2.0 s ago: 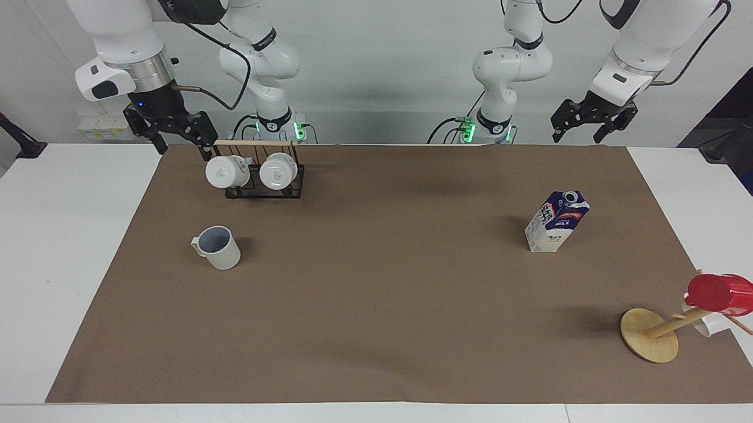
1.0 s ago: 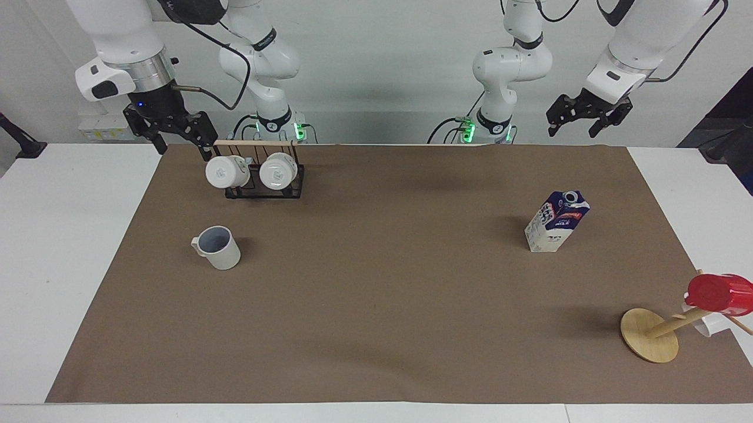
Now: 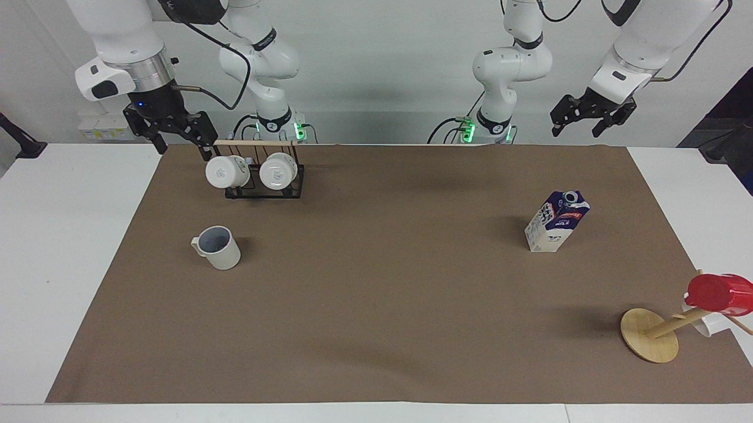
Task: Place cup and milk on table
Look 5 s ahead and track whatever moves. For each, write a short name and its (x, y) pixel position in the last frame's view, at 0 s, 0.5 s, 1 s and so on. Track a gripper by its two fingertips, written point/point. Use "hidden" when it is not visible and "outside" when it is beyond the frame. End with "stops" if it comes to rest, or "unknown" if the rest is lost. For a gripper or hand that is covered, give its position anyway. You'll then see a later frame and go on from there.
robot's right gripper: (164, 152)/(206, 158) (164, 152)/(206, 157) (164, 152)/(207, 157) (164, 152)/(207, 157) (164, 152)/(207, 157) (163, 153)/(206, 157) (163, 153)/(206, 158) (164, 156)/(207, 161) (167, 170)/(209, 175) (179, 194)/(218, 198) (195, 213)/(231, 217)

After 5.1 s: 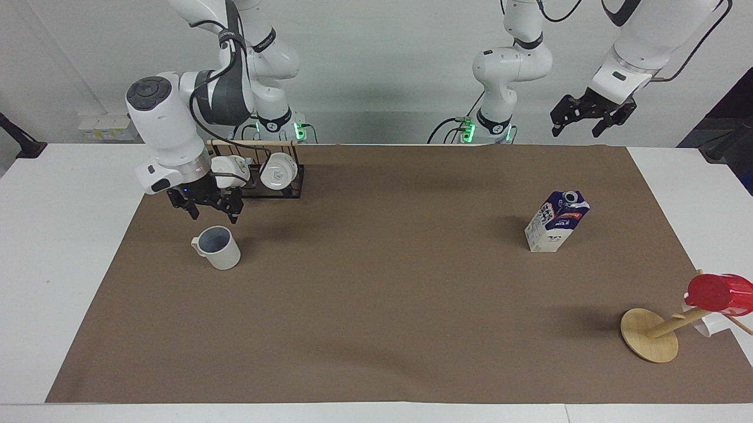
white mug with grey interior: (218, 247) (218, 247) (218, 247) (218, 248) (220, 251) (271, 246) (327, 241) (351, 239) stops
robot's left gripper: (557, 134)/(594, 134) (557, 134)/(594, 134) (556, 134)/(594, 134) (556, 134)/(594, 134) (555, 135)/(592, 135) (554, 136)/(591, 136) (550, 149)/(586, 149) (552, 174)/(588, 173) (558, 191)/(593, 191) (552, 206)/(587, 206) (556, 208)/(580, 209)
robot's right gripper: (197, 217)/(233, 221) (204, 239)/(239, 242) (212, 245)/(245, 248) (224, 250)/(239, 251) (231, 251)/(233, 251) (286, 245)/(288, 245) (349, 240)/(351, 240) (370, 239)/(371, 239) (365, 239)/(374, 241) (343, 233)/(376, 241) (269, 205)/(305, 215)

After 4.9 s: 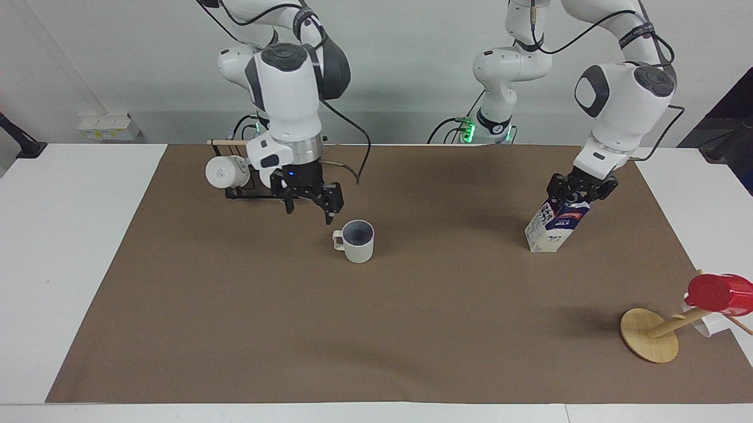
blue and white milk carton: (555, 222) (554, 222) (550, 223) (499, 223) (452, 218) (432, 223) (425, 227) stops
robot's left gripper: (555, 208)/(582, 208) (558, 209)/(578, 209) (556, 210)/(573, 210) (504, 211)/(520, 210) (450, 202)/(467, 202) (429, 204)/(447, 204) (421, 216)/(438, 215) (425, 218)/(441, 217) (423, 219)/(451, 217) (442, 208)/(477, 205) (512, 177)/(550, 174)
robot's right gripper: (295, 213)/(331, 223) (191, 170)/(230, 178) (165, 148)/(205, 155) stops

